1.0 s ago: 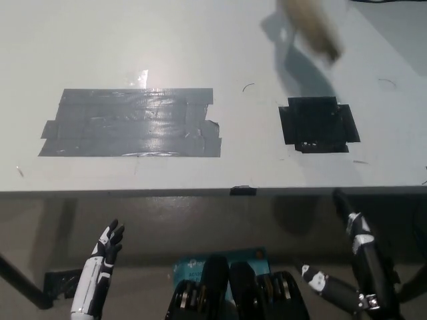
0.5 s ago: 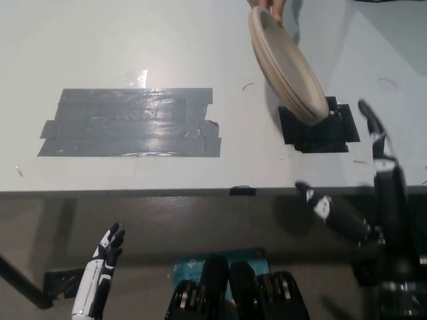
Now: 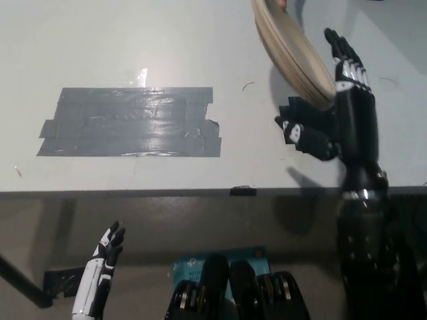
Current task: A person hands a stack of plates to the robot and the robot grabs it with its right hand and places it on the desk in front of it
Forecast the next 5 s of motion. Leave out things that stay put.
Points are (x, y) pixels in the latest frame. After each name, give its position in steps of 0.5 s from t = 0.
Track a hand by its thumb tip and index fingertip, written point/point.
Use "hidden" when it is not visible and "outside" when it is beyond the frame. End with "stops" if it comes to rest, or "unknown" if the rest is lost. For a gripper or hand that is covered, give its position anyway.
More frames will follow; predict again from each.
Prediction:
stack of beige plates: (294, 49) (291, 40) (284, 40) (281, 39) (284, 39) (310, 17) (366, 0) (308, 30) (314, 87) (314, 99) (316, 96)
left robot hand: (121, 247)/(117, 222) (121, 245)/(117, 219) (121, 244)/(117, 218) (122, 242)/(118, 217) (123, 237)/(118, 213) (123, 232)/(118, 207) (122, 231)/(118, 206) (121, 228)/(117, 203) (122, 224)/(118, 200) (123, 225)/(119, 201) (123, 229)/(119, 204)
right robot hand: (276, 119)/(327, 29) (269, 80)/(306, 0) (271, 56)/(300, 0) (270, 56)/(285, 30) (272, 57)/(300, 29) (295, 33)/(330, 5) (337, 0)/(370, 0) (308, 46)/(324, 21) (313, 108)/(305, 85) (302, 128)/(294, 95) (316, 129)/(298, 65)
human hand: (285, 10)/(262, 3) (285, 11)/(260, 5) (270, 11)/(248, 11) (264, 10)/(244, 14) (255, 2)/(241, 29) (252, 8)/(258, 25) outside outside outside outside outside

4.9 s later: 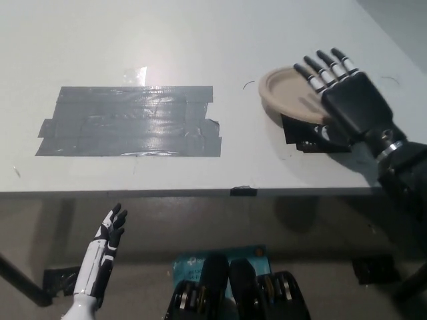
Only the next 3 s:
stack of beige plates: (316, 96) (318, 98) (319, 111) (321, 114) (320, 115) (319, 115) (316, 115)
left robot hand: (123, 229)/(119, 204) (123, 229)/(119, 204) (123, 229)/(119, 204) (123, 228)/(119, 203) (125, 219)/(121, 195) (127, 199)/(124, 176) (130, 203)/(127, 177)
right robot hand: (314, 129)/(295, 66) (325, 129)/(311, 61) (322, 142)/(316, 69) (320, 154)/(322, 80) (332, 193)/(334, 101) (327, 246)/(326, 130) (314, 255)/(324, 181)

